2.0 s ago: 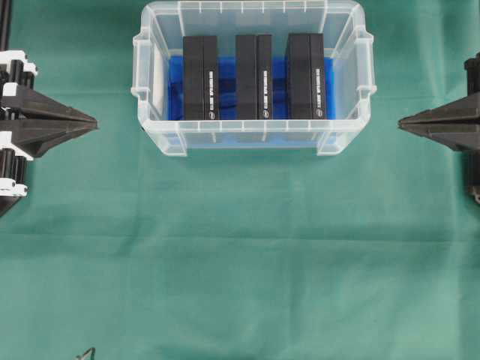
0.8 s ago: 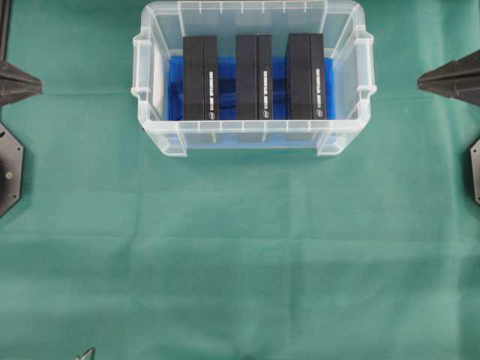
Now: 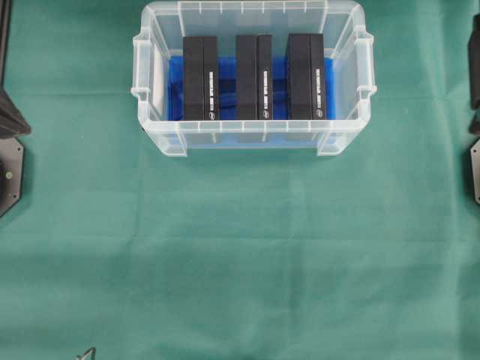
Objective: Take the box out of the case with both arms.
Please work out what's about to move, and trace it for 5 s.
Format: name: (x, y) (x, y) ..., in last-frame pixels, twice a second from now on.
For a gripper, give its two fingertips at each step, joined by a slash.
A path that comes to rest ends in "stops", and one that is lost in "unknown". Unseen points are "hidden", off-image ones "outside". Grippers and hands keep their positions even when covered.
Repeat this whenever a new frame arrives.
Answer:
robot's left gripper: (25, 129)/(25, 135) (15, 130)/(15, 136) (4, 130)/(8, 131) outside (6, 65)/(11, 65) (17, 59)/(23, 60) outside/(55, 63) outside/(56, 64) (14, 66)/(73, 63) (87, 47)/(148, 48) (140, 44)/(200, 50)
robot's right gripper: (477, 137)/(477, 134) (478, 138)/(478, 136) (478, 129)/outside (473, 124)/(475, 124) (469, 58)/(471, 58) (465, 52)/(471, 52) (437, 53)/outside (436, 53)/outside (401, 51)/(464, 49) (336, 42)/(398, 38) (291, 42)/(350, 38)

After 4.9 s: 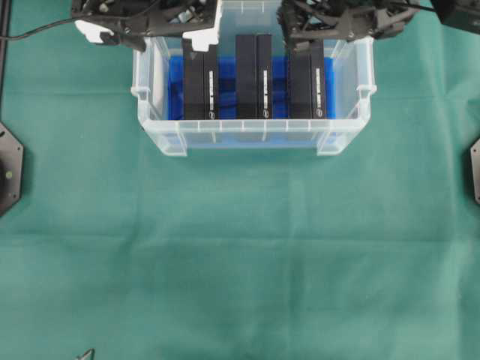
robot's left gripper: (137, 45)/(197, 51) (164, 42)/(222, 48) (167, 42)/(225, 48) (167, 42)/(225, 48) (167, 41)/(225, 47) (168, 44)/(226, 50) (172, 54)/(226, 59) (178, 68)/(229, 74) (174, 75)/(224, 80) (175, 79)/(224, 84) (186, 83)/(223, 87)
robot's right gripper: (295, 42)/(354, 38) (283, 45)/(341, 41) (282, 45)/(340, 40) (282, 44)/(340, 40) (282, 44)/(340, 40) (282, 44)/(340, 40) (279, 55)/(335, 50) (281, 69)/(333, 63) (276, 76)/(327, 69) (277, 76)/(328, 70) (287, 78)/(323, 73)

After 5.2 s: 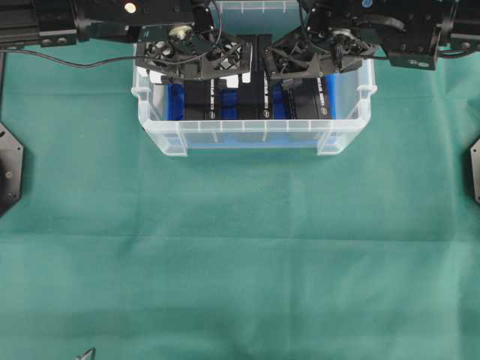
black box: (202, 86) (203, 80) (204, 59) (205, 37) (205, 28) (205, 18) (205, 16) (205, 16) (205, 16) (205, 17) (206, 57)
black box: (306, 84) (309, 77) (315, 55) (320, 34) (322, 24) (325, 15) (325, 13) (325, 13) (325, 13) (325, 16) (332, 58)
robot's left gripper: (187, 83)/(223, 86) (186, 80)/(223, 83) (188, 48)/(230, 51) (184, 7)/(232, 10) outside outside outside outside outside outside (181, 21)/(232, 26)
robot's right gripper: (287, 78)/(323, 73) (283, 72)/(320, 67) (289, 35)/(331, 30) outside outside outside outside outside outside outside (304, 20)/(357, 17)

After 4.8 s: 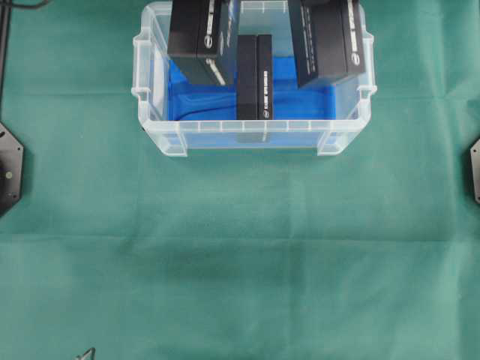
black box: (205, 20) (207, 104) (191, 188) (182, 217) (181, 221) (179, 220) (178, 220) (178, 220) (185, 224) (179, 231) (184, 238)
black box: (325, 21) (340, 105) (340, 190) (341, 233) (343, 236) (342, 236) (340, 236) (339, 236) (324, 240) (313, 242) (310, 246)
robot's left gripper: outside (183, 79)/(237, 82) (161, 186)/(215, 190) (149, 212)/(204, 216) (150, 212)/(203, 217) (146, 211)/(200, 216) (147, 211)/(200, 215) (148, 211)/(201, 216) (154, 214)/(204, 219) (148, 228)/(193, 230) (164, 237)/(203, 240)
robot's right gripper: outside (309, 83)/(363, 76) (314, 178)/(370, 170) (317, 225)/(373, 219) (319, 222)/(375, 216) (318, 222)/(374, 216) (316, 223)/(371, 217) (315, 222)/(371, 216) (305, 227)/(358, 220) (290, 234)/(336, 228) (288, 244)/(329, 240)

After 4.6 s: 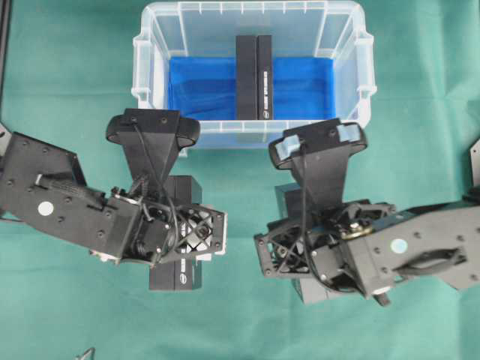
black box: (176, 232) (186, 240) (195, 247) (200, 250) (209, 252) stops
black box: (311, 242) (310, 247) (309, 251) stops
robot's left gripper: (149, 229)/(193, 232) (167, 240)/(206, 243) (165, 243)/(202, 246) (163, 252)/(215, 258) (164, 251)/(216, 257) (160, 237)/(219, 247) (149, 210)/(216, 220) (145, 206)/(213, 214) (144, 207)/(212, 216) (85, 214)/(153, 222) (19, 208)/(85, 213)
robot's right gripper: (288, 235)/(333, 230) (288, 246)/(327, 241) (288, 248)/(326, 242) (282, 248)/(336, 240) (284, 246)/(337, 239) (290, 227)/(353, 222) (298, 213)/(366, 205) (297, 209)/(365, 199) (305, 219)/(372, 203) (376, 203)/(444, 187) (430, 183)/outside

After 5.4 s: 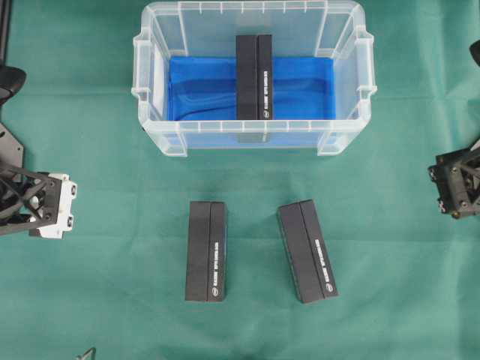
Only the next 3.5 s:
robot's left gripper: (4, 202)/(70, 206) (3, 201)/(69, 205) (6, 172)/(73, 176) (11, 109)/(77, 114) (7, 70)/(73, 75) (8, 68)/(74, 72) (12, 68)/(77, 72) (17, 67)/(81, 70)
robot's right gripper: (440, 179)/outside (438, 180)/outside (434, 161)/outside (431, 81)/outside (437, 25)/outside (435, 28)/outside (433, 27)/outside (432, 26)/outside

